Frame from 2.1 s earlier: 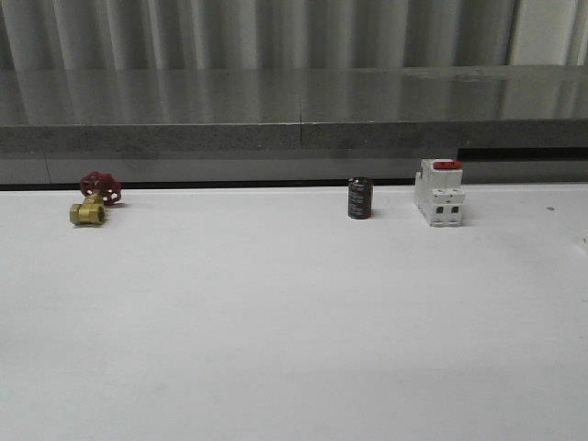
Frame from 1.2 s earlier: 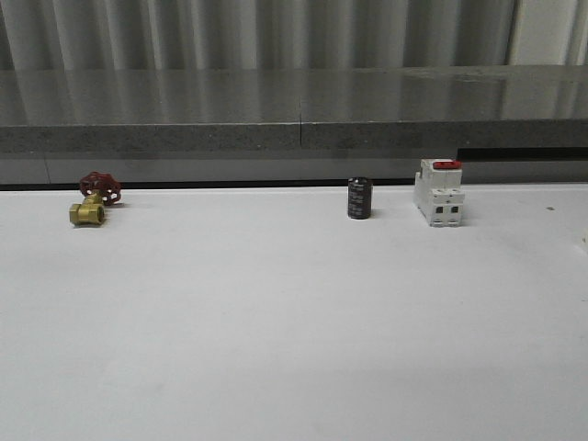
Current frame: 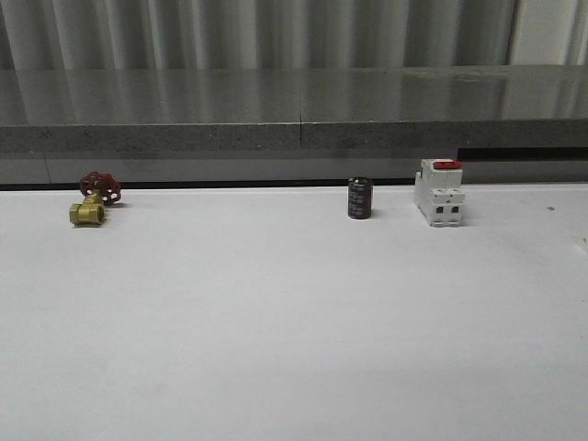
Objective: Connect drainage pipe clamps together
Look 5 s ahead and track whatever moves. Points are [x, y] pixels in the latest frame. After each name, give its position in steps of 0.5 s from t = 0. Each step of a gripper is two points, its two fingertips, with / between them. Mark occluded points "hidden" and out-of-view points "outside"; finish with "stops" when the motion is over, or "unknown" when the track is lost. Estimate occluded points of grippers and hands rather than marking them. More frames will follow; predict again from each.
white half-ring pipe clamp: hidden hidden hidden hidden hidden hidden [17, 167] [124, 202] [181, 236] [187, 264] [191, 280]
robot's left gripper: outside outside outside outside outside outside outside [104, 186]/[121, 185] [151, 264]/[167, 263] [155, 283]/[171, 283] [139, 284]/[189, 281]

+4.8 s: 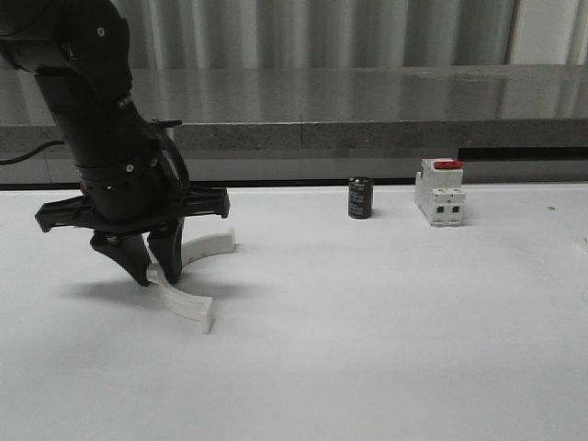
robot's left gripper: [151, 284]/[174, 283] [135, 255]/[192, 254] [54, 81]/[112, 79] outside outside stops

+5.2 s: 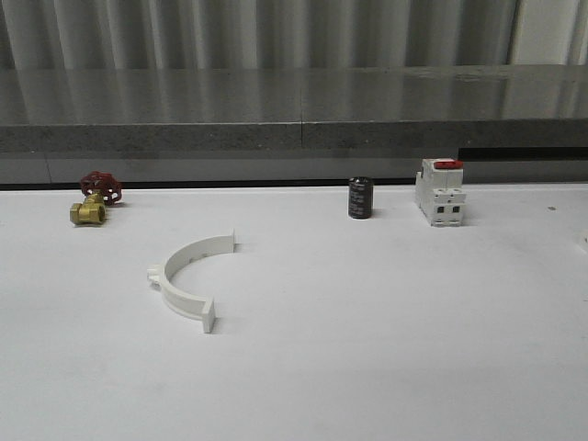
white half-ring pipe clamp: hidden hidden [586, 198] [444, 194] [343, 232] [296, 250] [281, 263] [267, 275] [262, 278] [260, 282] [260, 282]
robot's right gripper: outside outside outside [474, 193]/[495, 194] [360, 239]/[381, 240] [305, 251]/[325, 252] [294, 269]/[315, 270] [286, 279]/[307, 280] [278, 279]/[301, 281] [258, 274]/[304, 280] [289, 218]/[340, 219]

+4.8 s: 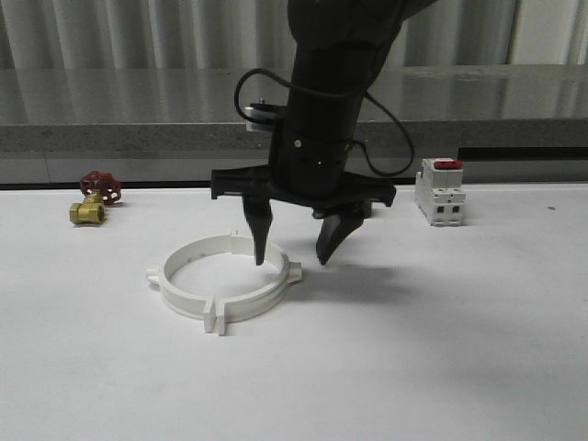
robot's right gripper: [263, 260]/[314, 263] [337, 136]/[388, 137] outside outside stops

